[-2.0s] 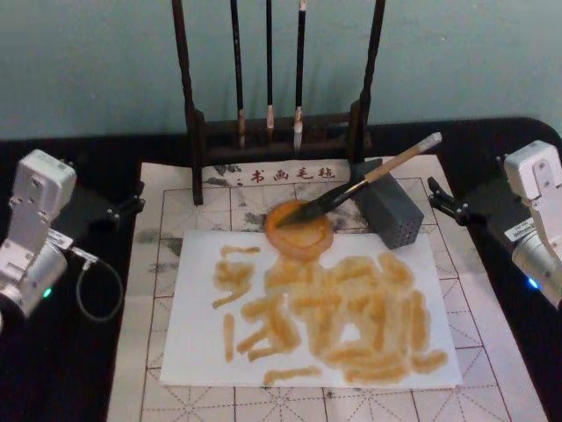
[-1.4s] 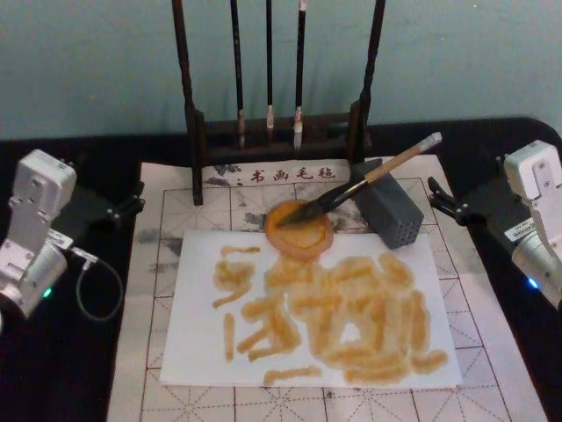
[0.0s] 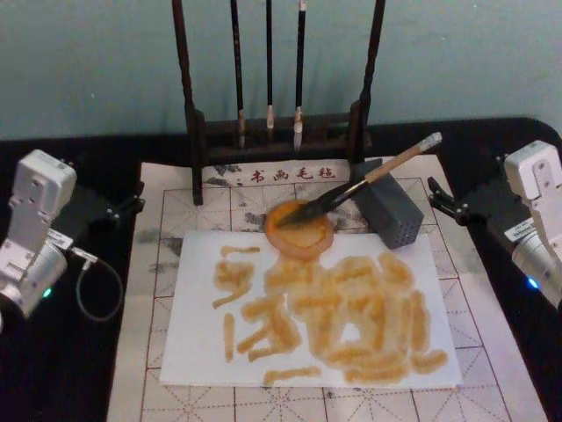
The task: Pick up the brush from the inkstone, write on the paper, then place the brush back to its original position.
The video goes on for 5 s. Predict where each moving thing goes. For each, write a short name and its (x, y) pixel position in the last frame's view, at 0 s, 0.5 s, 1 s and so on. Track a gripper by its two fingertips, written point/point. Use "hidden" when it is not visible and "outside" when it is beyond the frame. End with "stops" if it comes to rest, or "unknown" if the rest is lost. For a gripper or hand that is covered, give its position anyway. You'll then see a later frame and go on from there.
robot's right gripper: (433, 179)/(483, 151) (426, 182)/(476, 160) (415, 177)/(456, 178) (404, 163)/(433, 181) (397, 149)/(422, 174) (397, 130)/(420, 157) (394, 125)/(416, 151) (395, 124)/(417, 150) (392, 125)/(415, 151) (392, 130)/(414, 157) (388, 135)/(408, 164)

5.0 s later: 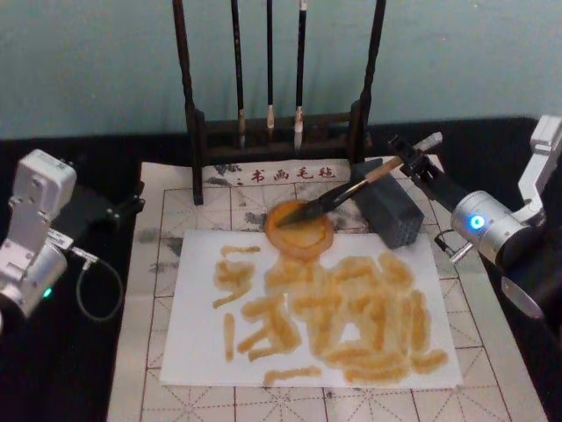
large calligraphy brush with wooden handle: (355, 186) (355, 186) (355, 185) (355, 184) (356, 180) (357, 167) (364, 163) (375, 156) (378, 145) (358, 147) (333, 167)
robot's right gripper: (388, 135)/(408, 164) (388, 134)/(408, 163) (392, 140)/(404, 157) (397, 147)/(401, 152) (396, 141)/(400, 146) (394, 126)/(399, 131) (399, 121)/(404, 126) (410, 114)/(416, 118) (416, 98)/(422, 101) (392, 95)/(399, 97) (351, 126)/(358, 124)

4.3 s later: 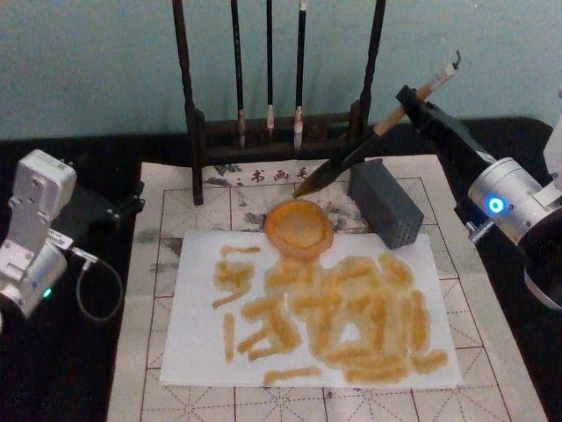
large calligraphy brush with wooden handle: (371, 137) (338, 162) (325, 175) (311, 189) (297, 191) (282, 187) (269, 183) (269, 183) (269, 184) (273, 185) (280, 186)
robot's right gripper: (408, 90)/(414, 93) (365, 114)/(371, 114) (330, 140)/(337, 136) (323, 151)/(330, 146) (309, 139)/(317, 134) (293, 135)/(301, 131) (281, 141)/(288, 136) (280, 141)/(288, 136) (279, 144)/(287, 139) (283, 145)/(291, 140) (291, 148)/(299, 143)

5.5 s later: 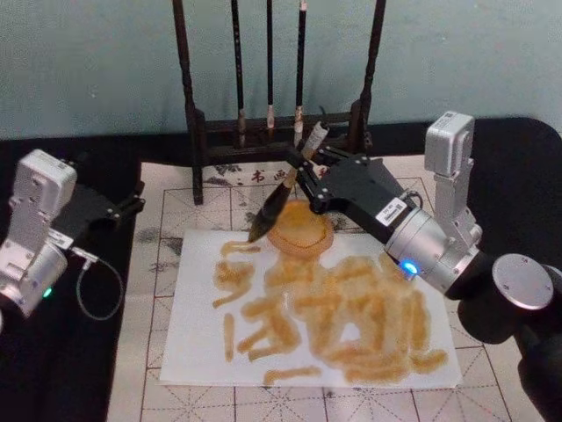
large calligraphy brush with wooden handle: (286, 186) (296, 174) (330, 156) (368, 155) (378, 167) (372, 178) (366, 179) (359, 176) (356, 178) stops
robot's right gripper: (293, 150)/(302, 143) (303, 138)/(311, 132) (360, 107)/(367, 105) (418, 107)/(422, 111) (428, 131)/(431, 137) (417, 141)/(420, 147) (409, 141)/(412, 146) (401, 138)/(405, 144) (397, 141)/(401, 146) stops

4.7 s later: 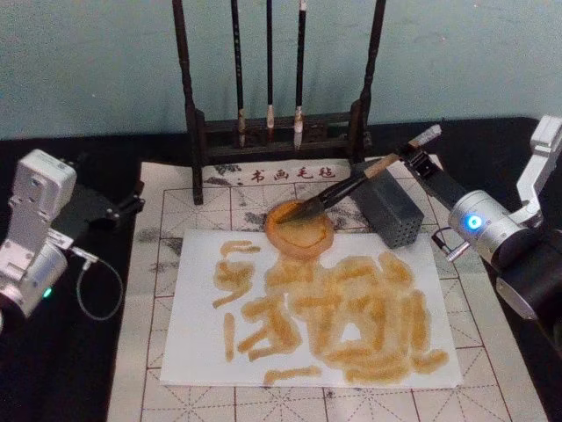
robot's right gripper: (397, 142)/(401, 148) (395, 139)/(402, 150) (389, 132)/(406, 156) (388, 130)/(408, 159) (400, 143)/(419, 172) (399, 161)/(429, 179) (374, 193)/(423, 182) (374, 207)/(426, 183) stops

